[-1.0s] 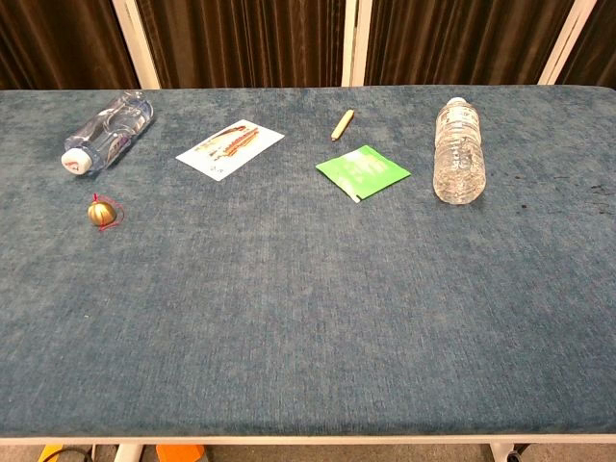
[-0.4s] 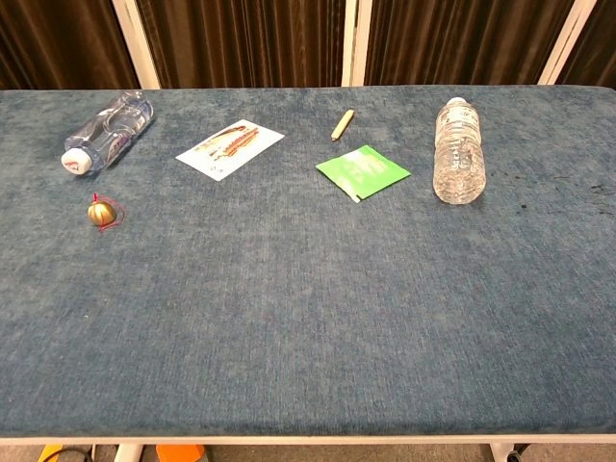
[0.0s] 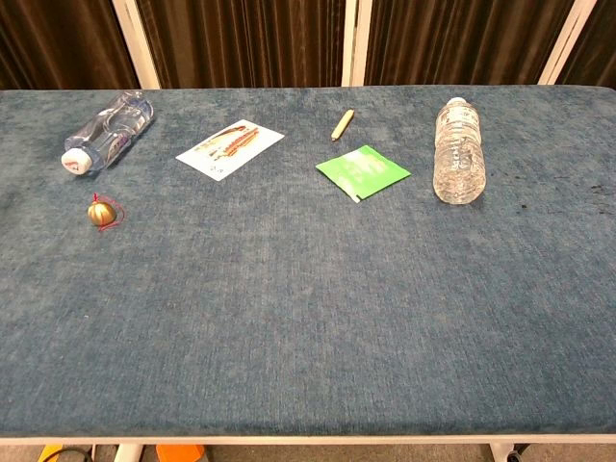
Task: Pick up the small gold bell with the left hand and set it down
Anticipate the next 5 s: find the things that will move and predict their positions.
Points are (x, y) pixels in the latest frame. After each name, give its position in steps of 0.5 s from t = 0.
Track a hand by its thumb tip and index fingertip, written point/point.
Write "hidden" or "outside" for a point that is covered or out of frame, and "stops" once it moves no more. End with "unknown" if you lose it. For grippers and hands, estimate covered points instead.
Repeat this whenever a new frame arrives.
small gold bell with red string: (102, 213) (102, 213) (102, 213) (102, 213) (102, 213) (102, 213) (103, 214) (104, 211) (97, 184) (80, 142) (83, 164)
left robot hand: outside (24, 210)/(61, 131) (66, 219)/(91, 168) (81, 218)/(92, 190) (88, 214)/(95, 194) (90, 208)/(97, 196) (94, 207)/(98, 198) (93, 204)/(97, 195) (80, 176)/(84, 168) (56, 134)/(62, 129) (61, 156)/(66, 150)

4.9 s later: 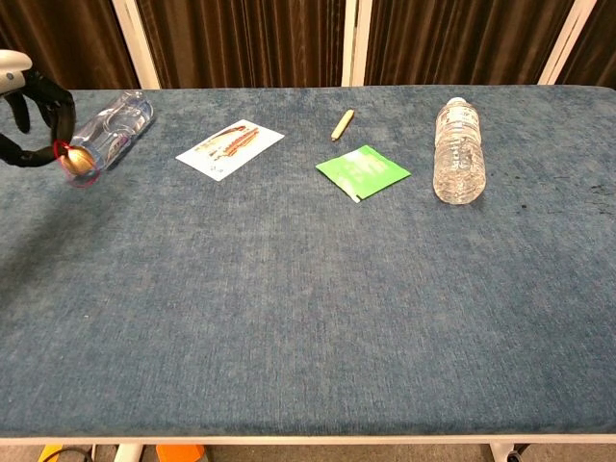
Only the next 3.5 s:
small gold bell with red string: (78, 161) (104, 178) (80, 193) (89, 206) (80, 197) (94, 223) stops
left robot hand: (57, 152)/(62, 146) (80, 173)/(85, 167) (59, 187)/(64, 182) (64, 200)/(69, 193) (60, 191)/(64, 185) (75, 217)/(80, 211) (75, 222)/(79, 216) (80, 223)/(84, 218)

